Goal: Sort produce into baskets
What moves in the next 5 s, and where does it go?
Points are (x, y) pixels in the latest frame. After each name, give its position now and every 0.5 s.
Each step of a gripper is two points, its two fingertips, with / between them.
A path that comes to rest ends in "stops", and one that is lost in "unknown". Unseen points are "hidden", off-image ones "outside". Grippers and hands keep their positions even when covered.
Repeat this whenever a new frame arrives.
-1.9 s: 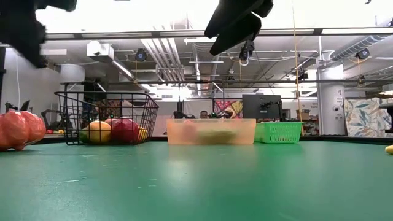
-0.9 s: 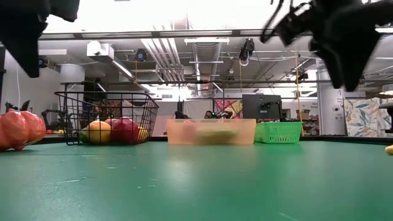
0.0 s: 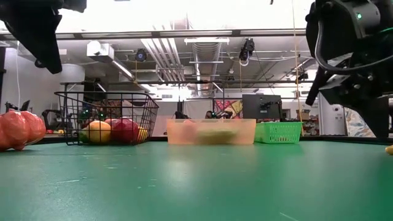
yellow corn cob: (391, 150) (391, 150) (391, 150) (391, 150) (391, 150) (390, 150) (383, 147) (324, 122) (223, 57) (182, 6) (184, 5)
robot's left gripper: (56, 73)/(58, 72) (62, 57)/(61, 53) (61, 58)/(60, 54) (64, 57)/(64, 53) (75, 53)/(76, 49) (92, 41)/(97, 37) (93, 41)/(98, 36) (94, 40)/(99, 35) (102, 33)/(105, 26) (104, 30)/(109, 23) (107, 34)/(112, 26)
robot's right gripper: outside/(392, 140) outside outside/(392, 147) outside/(391, 148) outside outside outside (349, 142)/(348, 142) (204, 57)/(204, 58) (178, 1)/(178, 2) (182, 2)/(182, 3)

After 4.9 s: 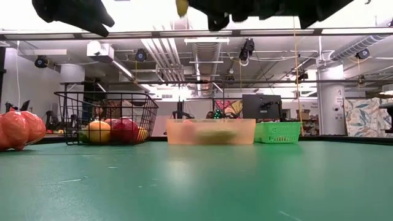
yellow corn cob: (182, 2) (192, 14) (190, 32) (200, 63) (223, 93) (253, 94) (271, 116) (276, 135) (278, 138) stops
robot's left gripper: (107, 34)/(112, 26) (108, 35)/(113, 27) (110, 36)/(115, 30) (107, 40)/(111, 36) (101, 40)/(100, 40) (107, 15)/(107, 10) (111, 26)/(112, 23) (110, 30)/(111, 27) (114, 36)/(115, 33) (117, 35)/(112, 29) (135, 6)/outside
robot's right gripper: outside (189, 14)/(189, 15) (187, 33)/(187, 34) (196, 65)/(196, 66) (220, 103)/(220, 103) (250, 83)/(251, 83) (272, 115)/(273, 115) (268, 112)/(276, 111) (253, 67)/(260, 73) (272, 50)/(278, 64) outside

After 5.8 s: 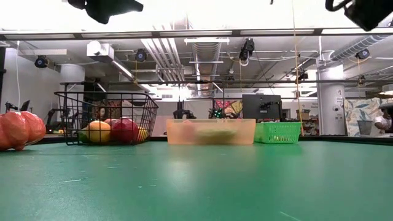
small green vegetable: hidden hidden hidden hidden hidden (257, 88) (267, 101) hidden hidden hidden hidden
robot's left gripper: (140, 5)/outside (140, 5)/outside (140, 5)/outside (140, 5)/outside (140, 5)/outside (140, 6)/outside (108, 41)/(102, 29) (76, 60)/(64, 46) outside outside outside
robot's right gripper: outside outside outside outside outside (253, 90)/(255, 91) (265, 106)/(269, 105) (266, 114)/(274, 112) (264, 113)/(273, 112) (261, 113)/(271, 111) (259, 113)/(269, 111)

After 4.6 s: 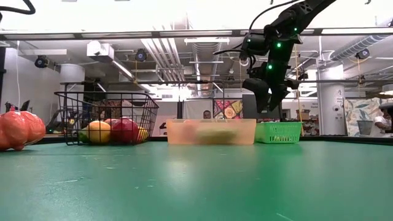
robot's left gripper: outside outside outside outside outside outside (64, 7)/outside outside outside outside outside
robot's right gripper: (260, 113)/(271, 111) (259, 113)/(269, 111) (257, 112)/(268, 111) (257, 112)/(268, 111) (257, 112)/(268, 111) (258, 112)/(268, 110) (236, 76)/(244, 78) (208, 13)/(211, 21) outside outside outside

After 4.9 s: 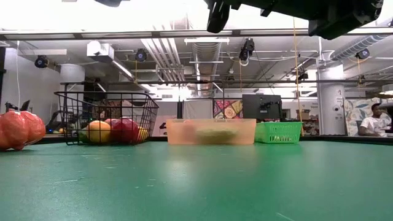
pale green cabbage: hidden hidden (267, 76) (279, 107) (276, 130) stops
robot's left gripper: outside (150, 5)/outside (147, 18)/(137, 4) (149, 20)/(142, 8) (149, 21)/(143, 9) (148, 20)/(143, 6) (63, 52)/(52, 40) (13, 65)/(5, 52) outside outside outside
robot's right gripper: outside outside (246, 63)/(246, 63) (278, 100)/(278, 100) (269, 105)/(275, 104) (257, 101)/(266, 102) (247, 71)/(253, 78) (252, 71)/(258, 79) (262, 72)/(268, 80) (350, 75)/(356, 78) outside

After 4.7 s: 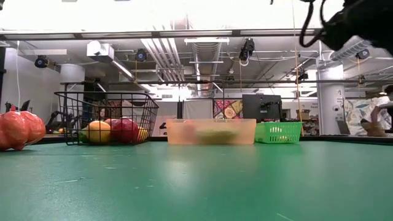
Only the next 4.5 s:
robot's left gripper: outside outside outside (13, 85)/outside (18, 85)/outside (22, 85)/outside (25, 84)/outside (26, 84)/outside (35, 82)/(2, 81) (79, 62)/(54, 63)
robot's right gripper: outside outside outside outside outside outside outside outside outside (310, 105)/(310, 105)

